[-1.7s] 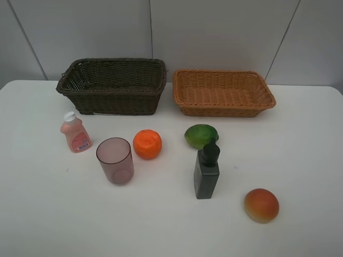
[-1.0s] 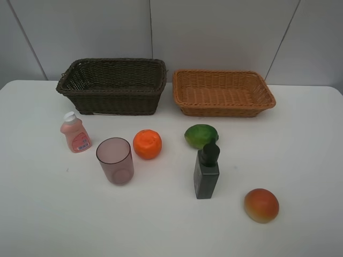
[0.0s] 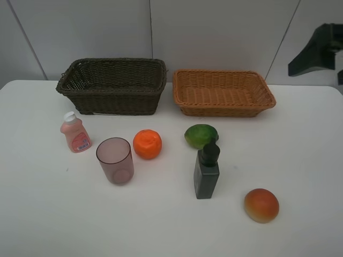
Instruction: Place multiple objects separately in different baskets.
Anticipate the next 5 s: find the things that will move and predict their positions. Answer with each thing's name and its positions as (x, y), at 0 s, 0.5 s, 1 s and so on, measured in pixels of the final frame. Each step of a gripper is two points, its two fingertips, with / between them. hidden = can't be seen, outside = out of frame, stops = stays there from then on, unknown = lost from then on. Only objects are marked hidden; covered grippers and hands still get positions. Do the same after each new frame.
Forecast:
dark rectangular bottle: (207, 171) (207, 171) (207, 171) (207, 171) (207, 171) (207, 171) (207, 171) (208, 171) (202, 137) (163, 75) (138, 63)
black robot gripper: (289, 74)/(339, 84) (220, 101)/(272, 111) (178, 148)/(231, 144) (187, 148)/(238, 141) (184, 154)/(232, 147) (186, 166)/(232, 163) (190, 173)/(227, 170) (197, 173)/(220, 171) (191, 138)/(213, 132) (153, 74)/(174, 68) (129, 64)/(147, 63)

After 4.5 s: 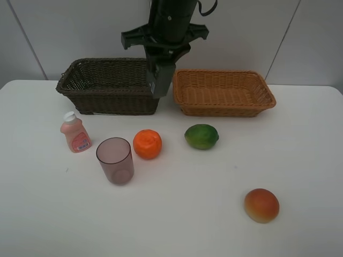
dark rectangular bottle: (161, 72) (137, 63) (132, 81) (140, 88) stops
black robot gripper: (151, 71)/(172, 65) (128, 64)/(146, 63) (122, 81)/(138, 84) (116, 73)/(153, 75) (139, 72)/(175, 63) (194, 110)/(231, 98) (251, 158)/(299, 149) (250, 181)/(301, 185) (244, 196)/(293, 202) (236, 206)/(283, 212) (243, 209)/(278, 211)

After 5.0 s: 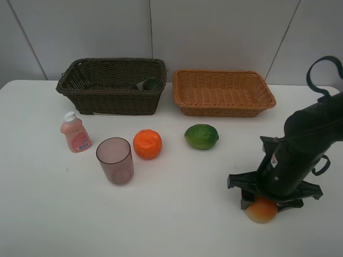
red-yellow peach: (261, 206) (261, 205) (248, 167) (230, 122) (211, 78) (205, 89) (204, 92) hidden hidden hidden (204, 92)
black robot gripper: (243, 209)/(278, 211) (243, 208)/(278, 209) (231, 171)/(264, 168) (215, 126)/(243, 123) (199, 81)/(222, 78) (193, 88)/(220, 84) (193, 85)/(224, 78) (197, 102)/(221, 89) (200, 126)/(216, 109) (204, 150)/(210, 128) (202, 154)/(209, 131)

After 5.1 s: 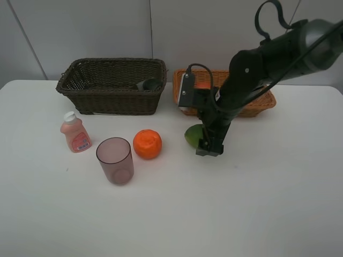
green lime: (202, 137) (202, 137) (202, 137) (201, 138) (201, 139) (202, 138) (208, 114) (225, 80) (237, 74) (233, 84) (230, 92)
black robot gripper: (202, 155)/(208, 132) (203, 157)/(208, 133) (204, 160)/(208, 135) (203, 154)/(207, 135) (203, 153)/(207, 135) (202, 153)/(207, 134) (199, 126)/(218, 112) (210, 86)/(238, 79) (222, 77)/(251, 72) (220, 83)/(251, 80) (215, 87)/(249, 85)

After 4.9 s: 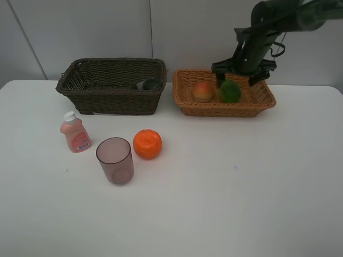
orange fruit: (147, 144) (147, 144) (147, 144) (147, 144) (147, 144) (147, 144) (148, 144) (149, 145) (152, 145) (152, 144) (153, 128)
black robot gripper: (219, 87)/(251, 86) (205, 87)/(242, 81) (163, 103)/(202, 94) (139, 113)/(180, 108) (131, 123)/(173, 124) (131, 131)/(171, 131) (132, 140)/(171, 140) (133, 145)/(171, 143) (136, 143)/(167, 142) (136, 142)/(167, 141) (136, 130)/(168, 122)

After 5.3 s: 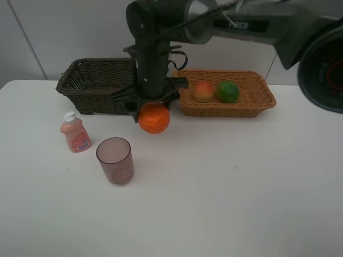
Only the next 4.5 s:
orange fruit: (154, 118) (186, 77) (195, 77) (196, 83) (192, 89) stops
black robot gripper: (136, 122)/(169, 109) (169, 80)/(200, 69) (179, 78)/(209, 71) (183, 80)/(212, 76) (185, 81)/(217, 78) (197, 81)/(233, 80) (270, 77)/(314, 80) outside outside outside

